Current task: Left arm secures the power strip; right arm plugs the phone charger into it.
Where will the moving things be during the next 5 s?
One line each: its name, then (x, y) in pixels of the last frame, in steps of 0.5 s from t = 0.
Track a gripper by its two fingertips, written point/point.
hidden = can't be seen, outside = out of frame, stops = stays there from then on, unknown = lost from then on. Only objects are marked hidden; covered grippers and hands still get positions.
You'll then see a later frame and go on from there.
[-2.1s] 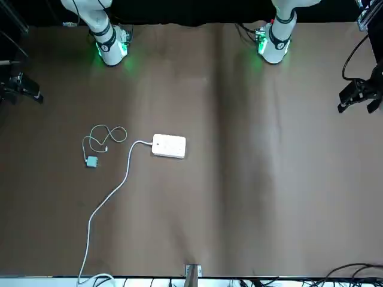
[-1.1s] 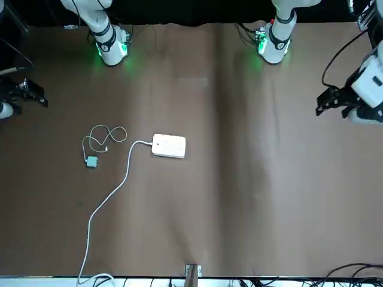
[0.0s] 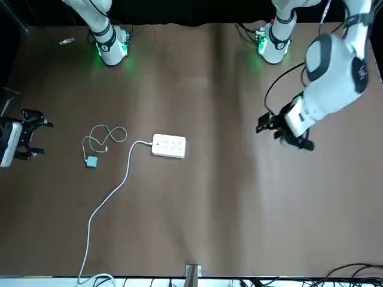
left gripper: (53, 126)/(44, 152) (63, 133)/(61, 159) (72, 137)/(71, 162) (81, 140)/(78, 164) (90, 143)/(86, 166) (91, 145)/(87, 167) (93, 146)/(89, 168) (94, 148)/(91, 169) (95, 150)/(92, 171) (95, 151)/(91, 171) (92, 154)/(89, 171)
right gripper: (257, 132)/(275, 138) (238, 142)/(249, 145) (222, 144)/(230, 146) (207, 144)/(212, 146) (191, 144)/(194, 145) (187, 145)/(189, 146) (183, 145)/(185, 146) (179, 145)/(181, 146) stops

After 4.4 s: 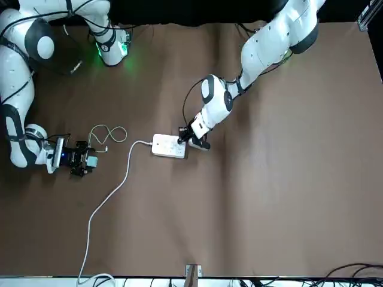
light blue phone charger with cable: (92, 161) (89, 163) (87, 164) (84, 165) (68, 162) (61, 156) (68, 150) (77, 148) hidden hidden hidden
left gripper: (95, 150)/(92, 171) (92, 153)/(90, 171) (90, 157)/(87, 171) (86, 159)/(85, 171) (71, 155)/(70, 168) (65, 149)/(62, 163) (72, 143)/(69, 156) (88, 138)/(86, 148) (108, 126)/(105, 136) (127, 115)/(125, 125) (141, 113)/(140, 122)

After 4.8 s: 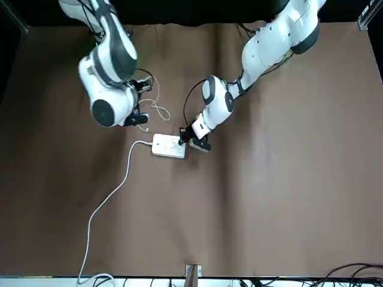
left gripper: (138, 108)/(137, 118) (146, 120)/(145, 129) (154, 131)/(153, 139) (159, 135)/(158, 142) (161, 135)/(160, 144) (163, 136)/(162, 144) stops

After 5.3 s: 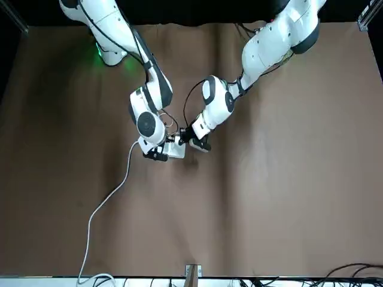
left gripper: (165, 136)/(164, 145) (165, 136)/(164, 145) (165, 136)/(164, 145) (166, 136)/(164, 145) (166, 136)/(164, 148) (159, 143)/(157, 152) (129, 153)/(128, 159) (83, 152)/(81, 157) (49, 133)/(47, 138) (41, 111)/(38, 116) (39, 104)/(37, 109)
right gripper: (178, 143)/(180, 145) (178, 143)/(180, 145) (178, 143)/(180, 145) (178, 143)/(180, 145) (178, 143)/(180, 145) (178, 143)/(180, 145) (179, 144)/(180, 145) (180, 143)/(183, 144) (194, 146)/(197, 148) (230, 153)/(233, 154) (273, 151)/(277, 152)

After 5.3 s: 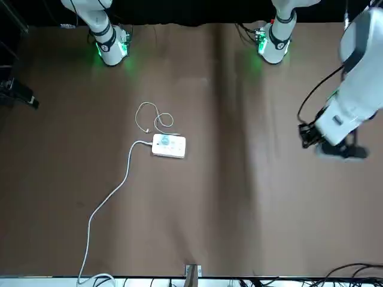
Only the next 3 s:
left gripper: (38, 104)/(36, 109) (41, 108)/(22, 109) (42, 109)/(16, 110) stops
right gripper: (303, 146)/(306, 148) (336, 123)/(340, 124) (341, 115)/(356, 114) (334, 113)/(365, 111) (338, 109)/(367, 107) (338, 119)/(366, 116) (336, 118)/(364, 116)

